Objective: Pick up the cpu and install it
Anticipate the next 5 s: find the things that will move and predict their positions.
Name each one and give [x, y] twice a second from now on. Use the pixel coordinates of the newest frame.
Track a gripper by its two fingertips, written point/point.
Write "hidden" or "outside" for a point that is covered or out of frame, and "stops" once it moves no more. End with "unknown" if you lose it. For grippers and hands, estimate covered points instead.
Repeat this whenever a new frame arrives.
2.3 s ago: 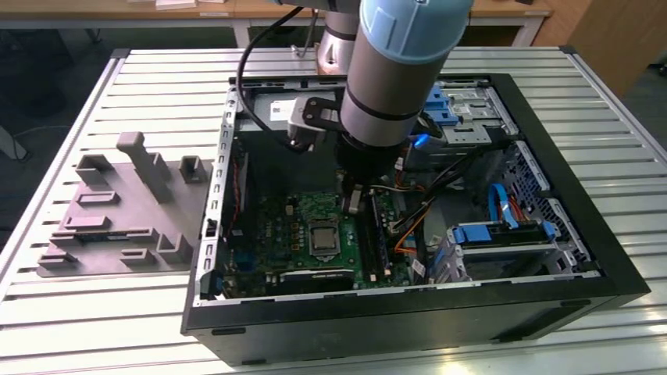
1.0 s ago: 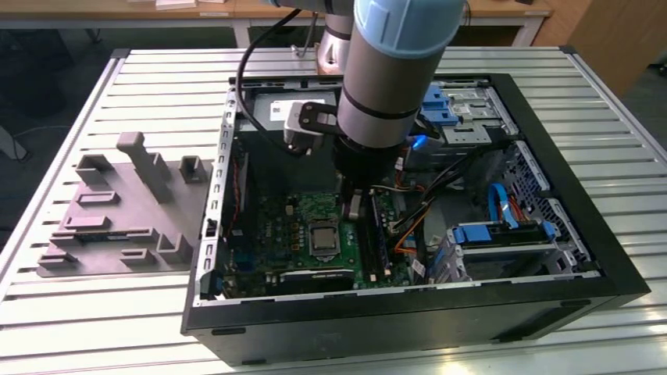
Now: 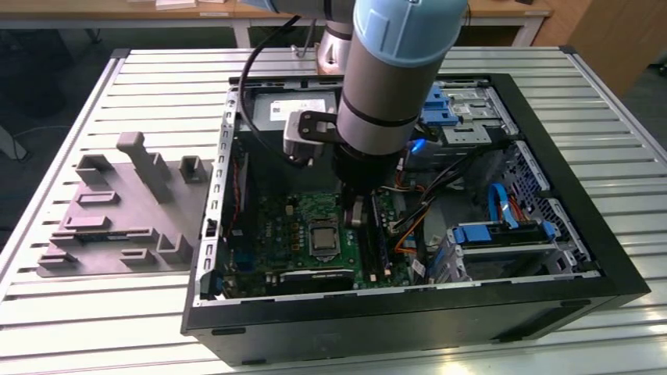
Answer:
thin metal CPU socket lever: [342, 216] [342, 217] [342, 219] [342, 221] [342, 223] [343, 225] [343, 227] [343, 228] [343, 230] stops
gripper: [351, 224]/[351, 224] [350, 225]/[350, 226] [349, 228]/[349, 229] [349, 231]/[349, 232] [349, 235]/[349, 235] [349, 239]/[349, 239] [349, 240]/[349, 240] [350, 240]/[350, 241] [351, 242]/[352, 242] stops

